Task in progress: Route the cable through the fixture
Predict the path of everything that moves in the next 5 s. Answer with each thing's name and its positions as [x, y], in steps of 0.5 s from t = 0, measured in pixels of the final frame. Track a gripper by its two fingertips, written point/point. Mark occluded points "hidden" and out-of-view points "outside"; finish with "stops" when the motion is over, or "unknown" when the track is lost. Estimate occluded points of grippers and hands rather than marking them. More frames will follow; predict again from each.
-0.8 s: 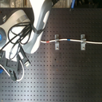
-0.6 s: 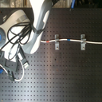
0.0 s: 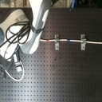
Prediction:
white cable with red and blue marks: [40, 40] [39, 44] [39, 48] [39, 48] [39, 49] [39, 50] [40, 51] [40, 51] [40, 52] [40, 52] [40, 51]
robot's right gripper: [21, 44]/[21, 43] [18, 43]/[19, 42] [21, 42]/[21, 41] [24, 43]/[25, 42] [25, 36]/[25, 35] [28, 38]/[29, 37] [28, 40]/[29, 39] [28, 42]/[28, 41] [28, 43]/[28, 42] [28, 44]/[28, 43] [25, 42]/[25, 41]

